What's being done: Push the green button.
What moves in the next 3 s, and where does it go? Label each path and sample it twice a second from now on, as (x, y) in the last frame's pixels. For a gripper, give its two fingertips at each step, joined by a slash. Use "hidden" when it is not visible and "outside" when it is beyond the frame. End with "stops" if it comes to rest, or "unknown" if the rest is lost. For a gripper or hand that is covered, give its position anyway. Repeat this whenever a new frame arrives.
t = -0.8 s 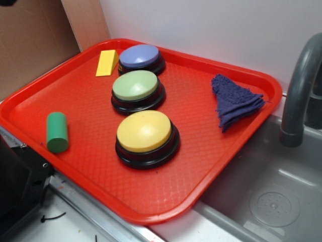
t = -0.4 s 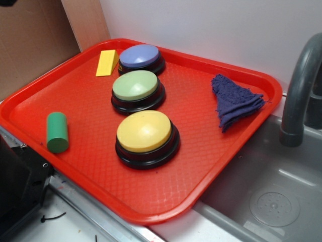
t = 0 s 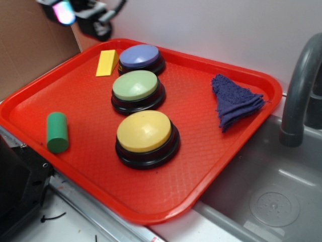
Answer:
robot's right gripper: (74, 27)/(103, 38) (122, 63)/(149, 74) (123, 81)/(148, 93) (111, 62)/(137, 73) (102, 46)/(129, 57) (93, 42)/(121, 52) (82, 33)/(112, 45)

